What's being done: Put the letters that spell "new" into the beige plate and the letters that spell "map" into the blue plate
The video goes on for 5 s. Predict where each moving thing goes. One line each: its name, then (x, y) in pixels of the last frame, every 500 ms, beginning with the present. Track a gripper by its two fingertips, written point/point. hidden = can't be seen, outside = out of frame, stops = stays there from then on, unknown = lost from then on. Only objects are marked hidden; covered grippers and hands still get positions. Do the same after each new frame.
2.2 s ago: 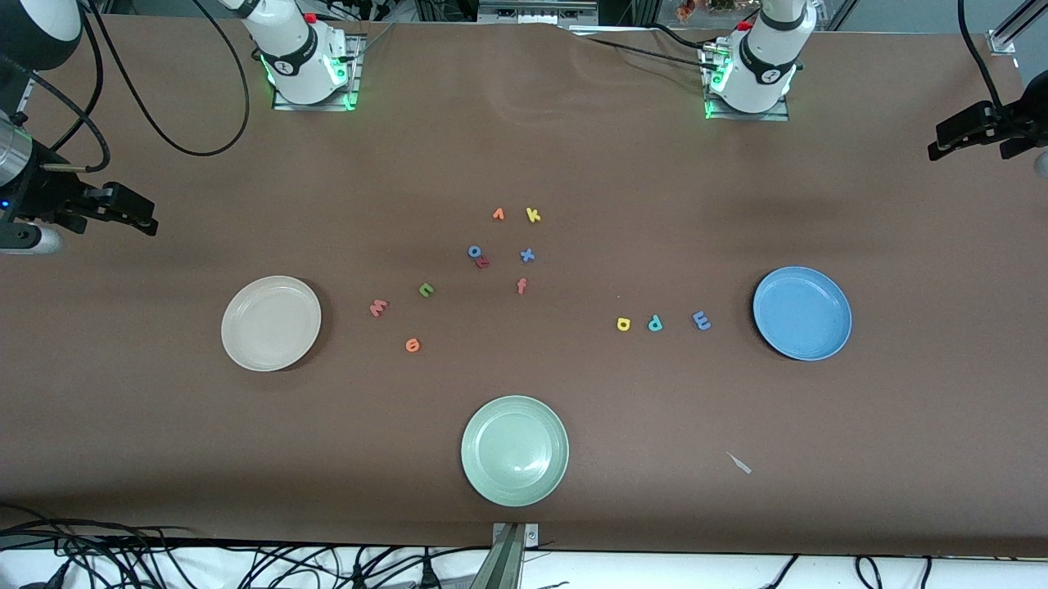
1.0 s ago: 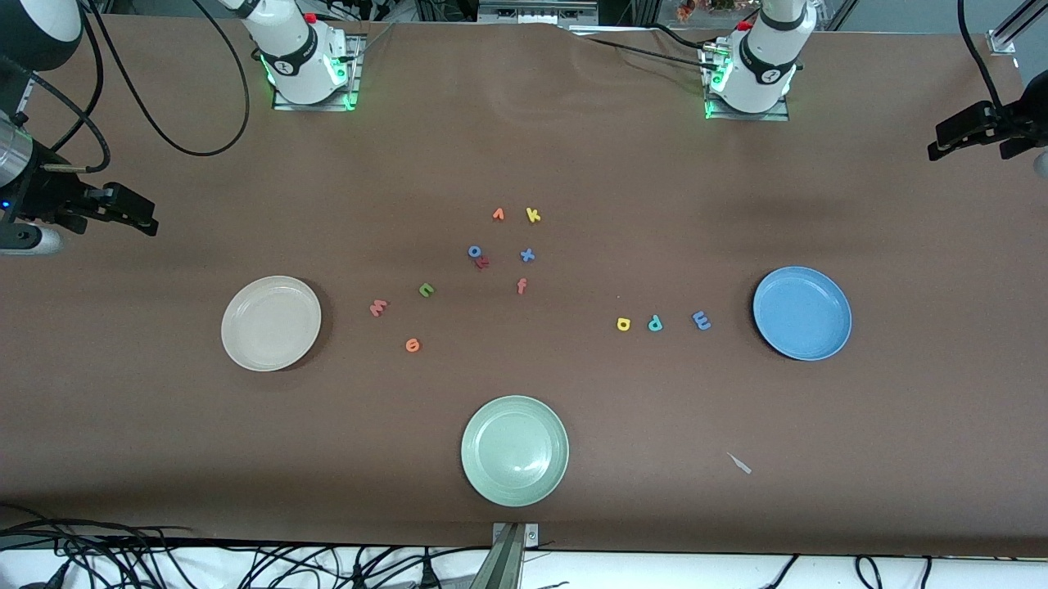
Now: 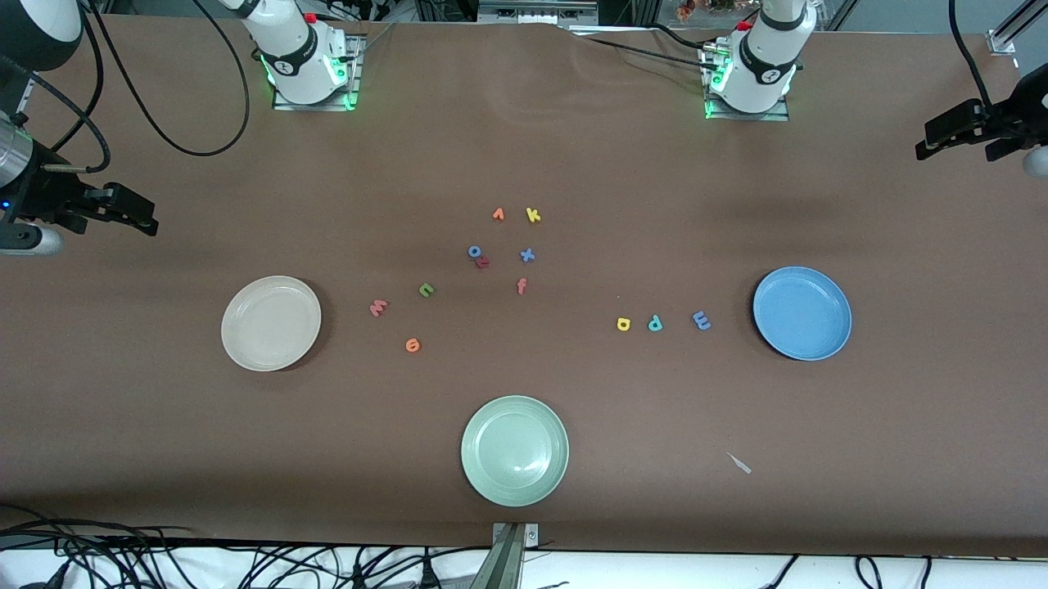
robot's left gripper: (920, 153)/(984, 154) (907, 157)/(969, 160) (853, 223)/(907, 227) (774, 264)/(823, 271) (731, 301)/(777, 308) (696, 326)/(740, 329) (684, 323)/(726, 325) (680, 318)/(717, 319) (693, 320)/(706, 321) (713, 320)/(725, 320) (775, 308)/(788, 308)
robot's right gripper: (89, 229)/(154, 231) (89, 229)/(154, 231) (127, 241)/(190, 239) (215, 269)/(273, 266) (303, 284)/(353, 296) (325, 297)/(368, 314) (336, 300)/(372, 322) (362, 306)/(394, 328) (371, 305)/(398, 324) (370, 310)/(386, 321) (373, 313)/(383, 319)

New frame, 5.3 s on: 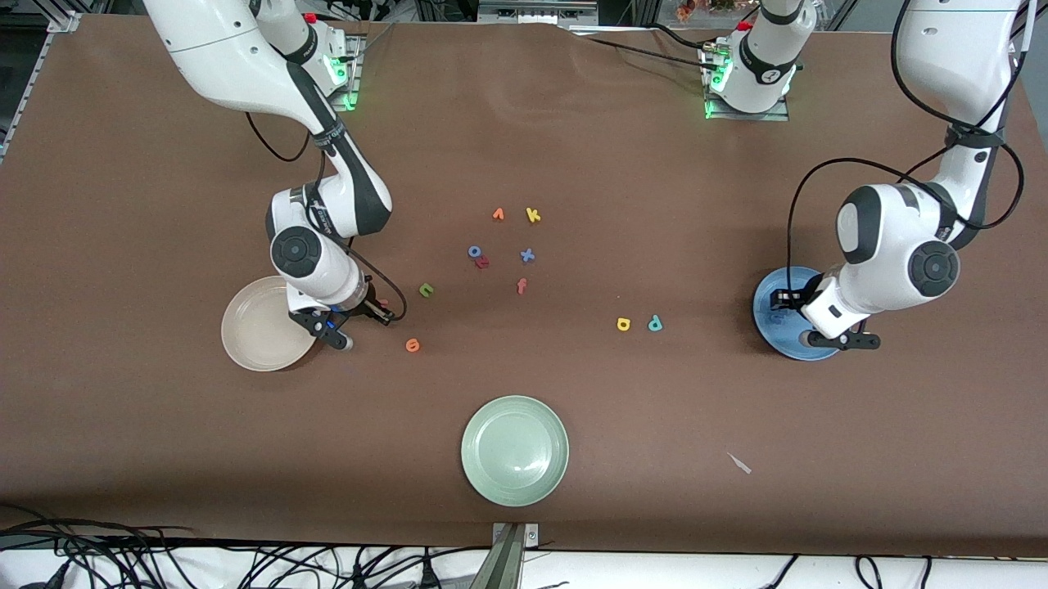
teal letter p: (655, 324) (655, 324) (655, 324) hidden hidden hidden hidden (771, 314) hidden (771, 314) (771, 314)
robot's left gripper: (774, 305)/(795, 306) (726, 308)/(761, 314) (652, 314)/(687, 318) (632, 319)/(665, 321) (643, 324)/(660, 325) (665, 334)/(678, 335) (777, 335)/(790, 338) (771, 305)/(790, 311) (719, 307)/(750, 317) (625, 301)/(656, 307) (620, 316)/(651, 321)
robot's right gripper: (372, 311)/(382, 318) (328, 320)/(341, 324) (288, 327)/(302, 329) (278, 326)/(314, 333) (329, 312)/(370, 327) (374, 294)/(410, 315) (398, 283)/(428, 309) (405, 277)/(433, 302) (412, 274)/(436, 297) (419, 279)/(434, 292) (421, 281)/(432, 291)

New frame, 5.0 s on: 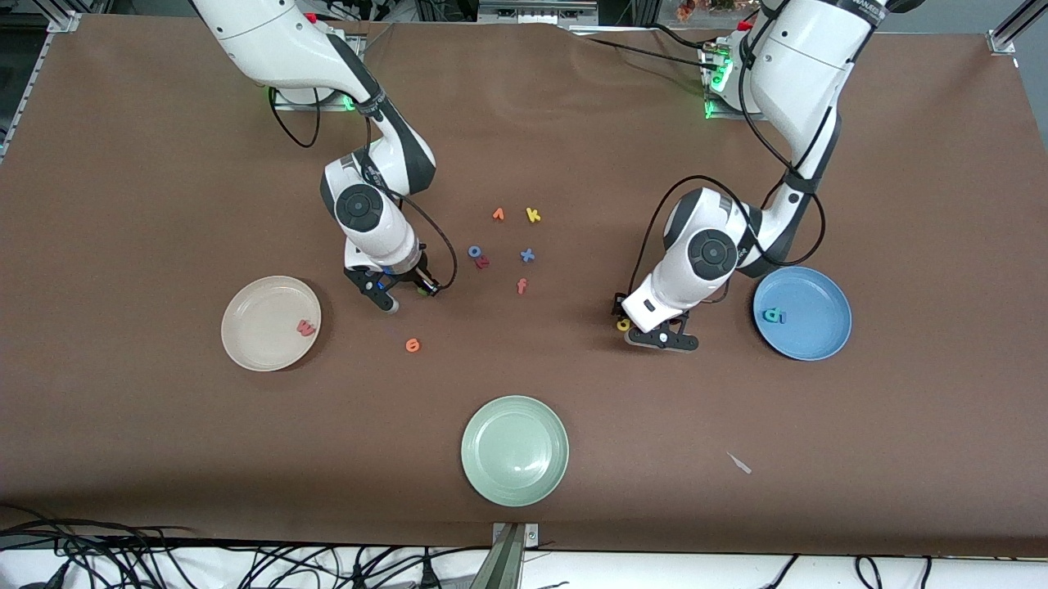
green letter n: (426, 290) (426, 290) (390, 297) (353, 306) (297, 315) (287, 324) hidden hidden (290, 327) stops
yellow letter a: (622, 324) hidden hidden hidden (711, 337) hidden (791, 313) stops
robot's left gripper: (620, 316)/(651, 321) (611, 317)/(641, 321) (613, 321)/(640, 324) (621, 324)/(633, 326) (716, 331)/(729, 333) (802, 295)/(814, 297) (792, 295)/(824, 301) (821, 279)/(869, 287) (863, 202)/(922, 210) (873, 141)/(941, 141) (891, 177)/(956, 175)
robot's right gripper: (421, 281)/(432, 291) (424, 285)/(432, 292) (418, 288)/(427, 295) (348, 299)/(359, 304) (285, 308)/(297, 311) (266, 310)/(285, 313) (270, 319)/(317, 323) (326, 322)/(371, 324) (378, 320)/(422, 321) (389, 328)/(431, 329) (394, 332)/(432, 333)

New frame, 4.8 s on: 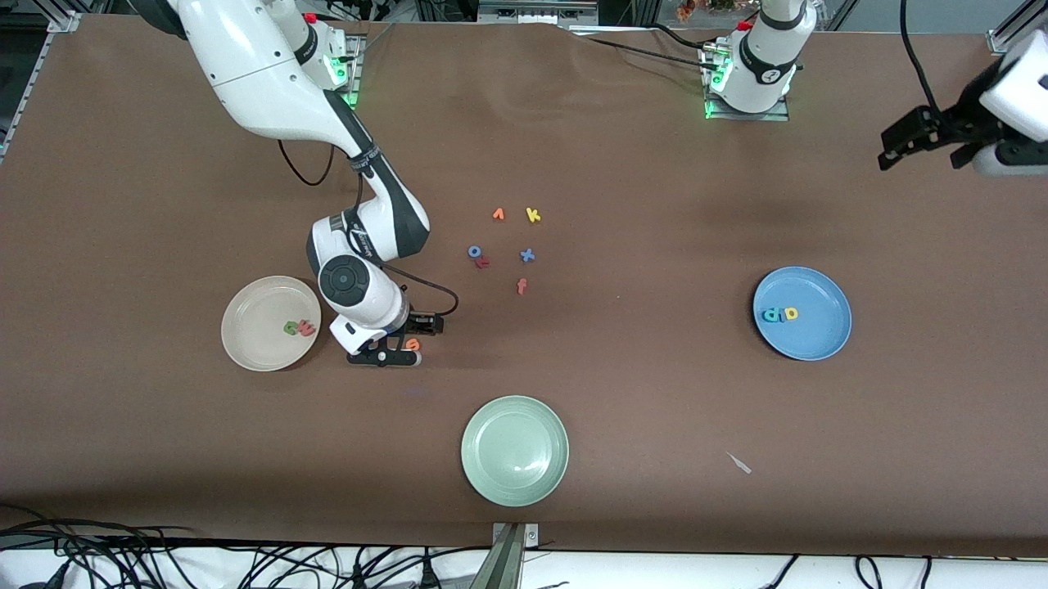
robot's right gripper: (392, 330)/(432, 331) (396, 333)/(430, 334) (400, 336)/(425, 337) (400, 339)/(424, 340) (401, 340)/(424, 341) (401, 341)/(424, 342) stops

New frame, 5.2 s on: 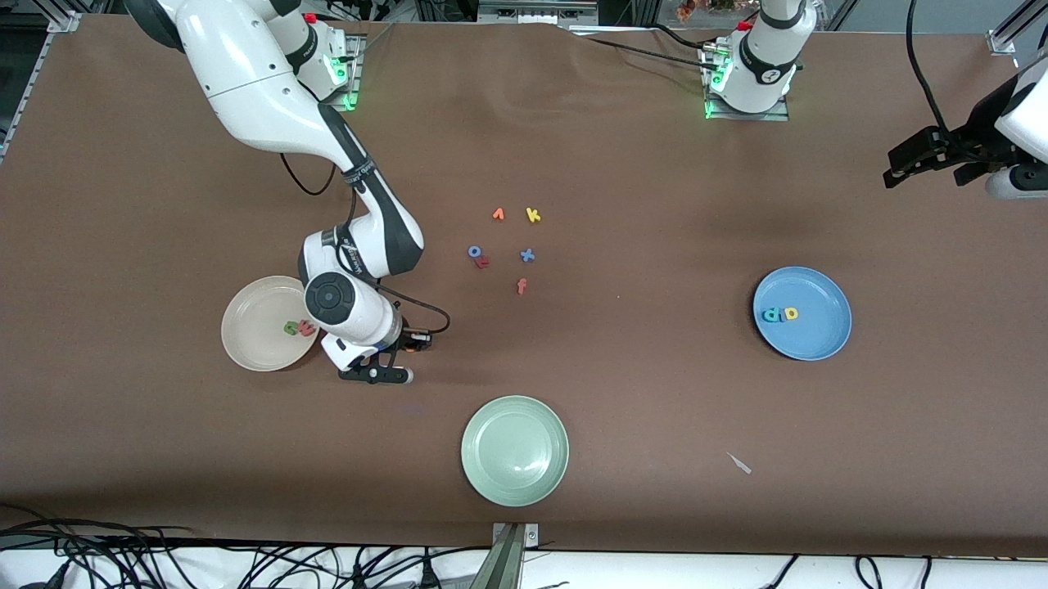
robot's right gripper: (404, 346)/(417, 347) (355, 338)/(368, 337) (297, 323)/(311, 322) (268, 316)/(292, 317) (255, 313)/(304, 313) (241, 292)/(294, 292) (240, 286)/(293, 281) (180, 241)/(236, 237) (129, 210)/(190, 208) stops

